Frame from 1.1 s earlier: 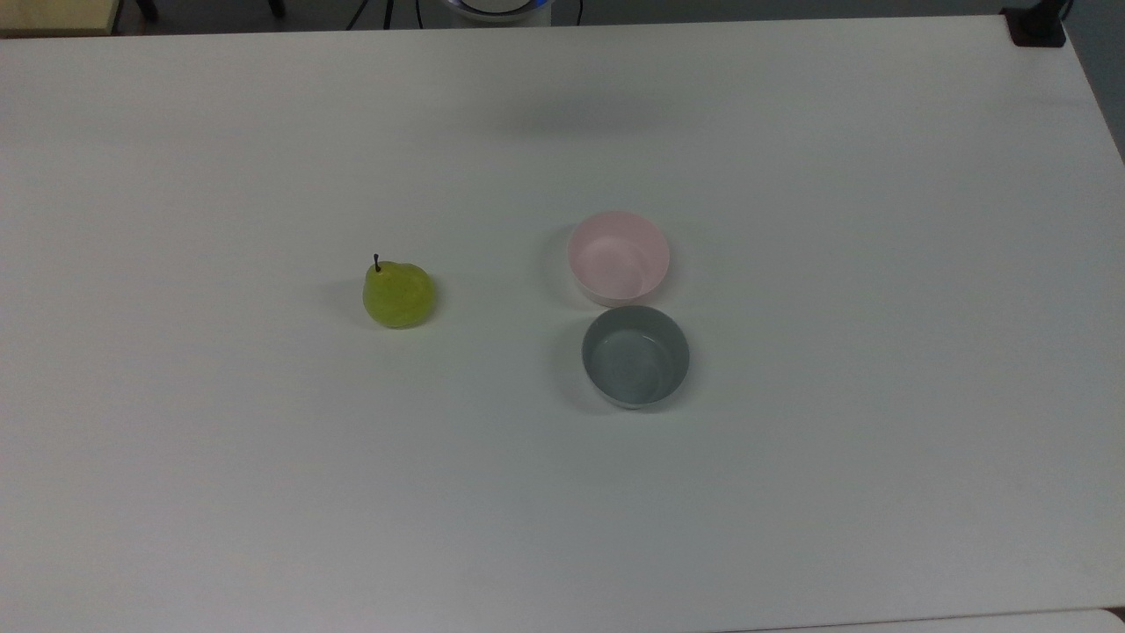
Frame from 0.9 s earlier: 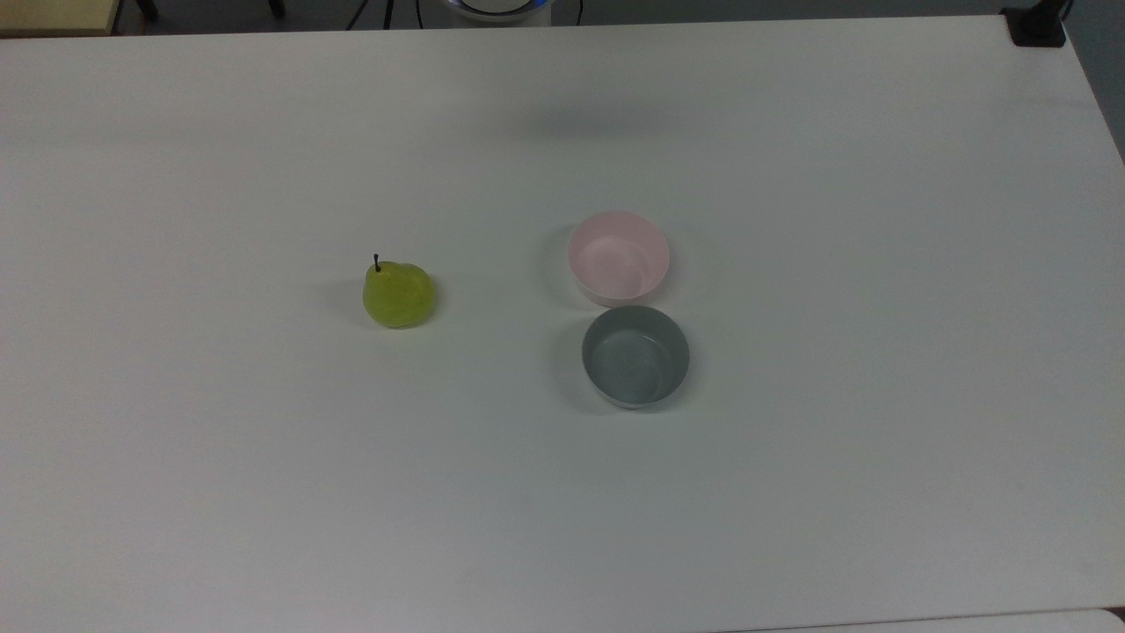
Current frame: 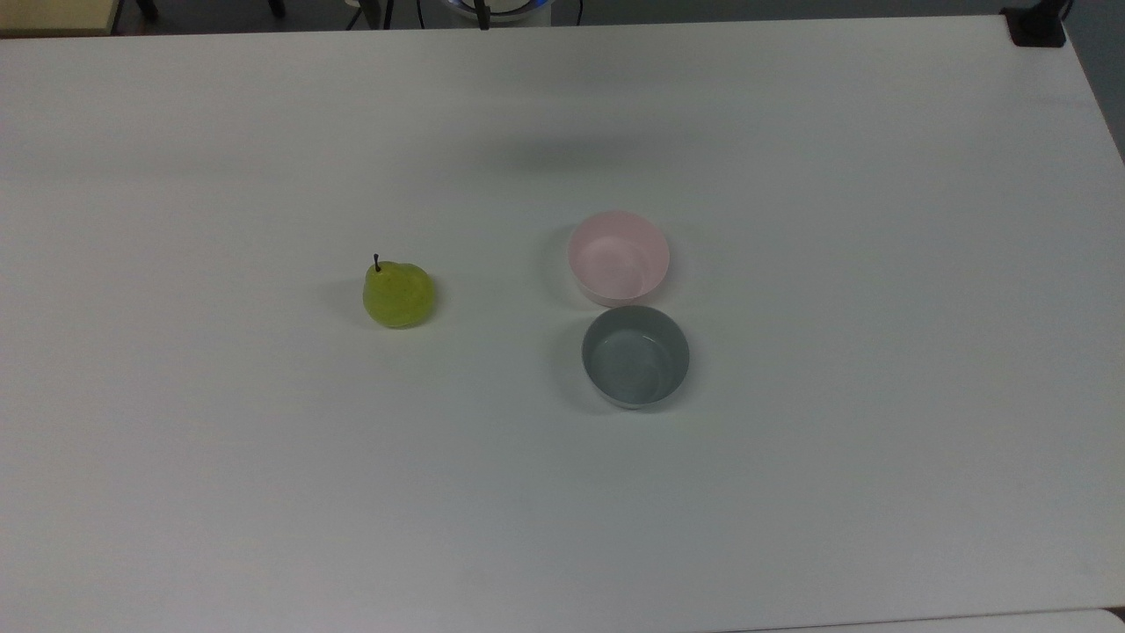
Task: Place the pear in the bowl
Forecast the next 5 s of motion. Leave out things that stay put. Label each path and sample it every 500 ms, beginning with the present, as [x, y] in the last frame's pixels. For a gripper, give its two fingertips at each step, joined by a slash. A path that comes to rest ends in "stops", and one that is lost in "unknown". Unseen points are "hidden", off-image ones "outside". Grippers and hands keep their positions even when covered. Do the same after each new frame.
green pear: [399, 294] [399, 294] [399, 294] [399, 294] [401, 293] [404, 292] [393, 285] [387, 228] [481, 224] [603, 213] [606, 239]
gripper: [386, 23]/[484, 25] [368, 52]/[464, 46] [328, 147]/[418, 144] [328, 236]/[409, 234] [350, 263]/[428, 259] [369, 290]/[439, 286] [361, 287]/[426, 284] [350, 221]/[423, 219] [448, 224]/[521, 221] [579, 215]/[646, 209] [581, 244]/[643, 238]

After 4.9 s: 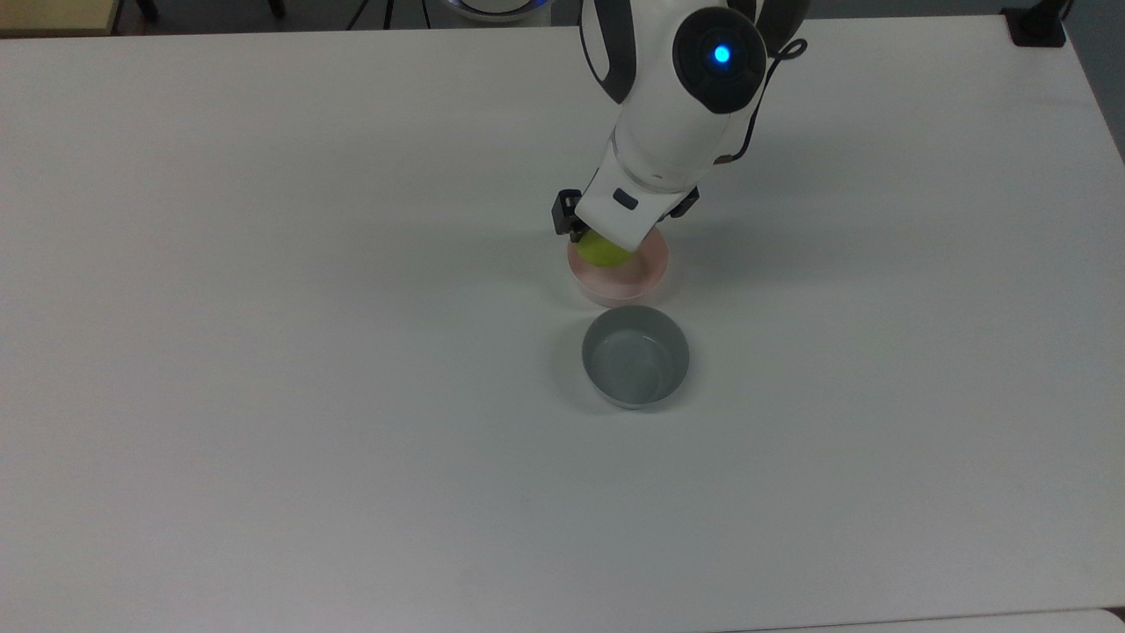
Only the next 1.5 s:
green pear: [605, 236] [618, 266] stops
gripper: [580, 242]/[643, 235] [579, 260]/[652, 254] [572, 253]/[648, 250] [458, 142]/[549, 152]

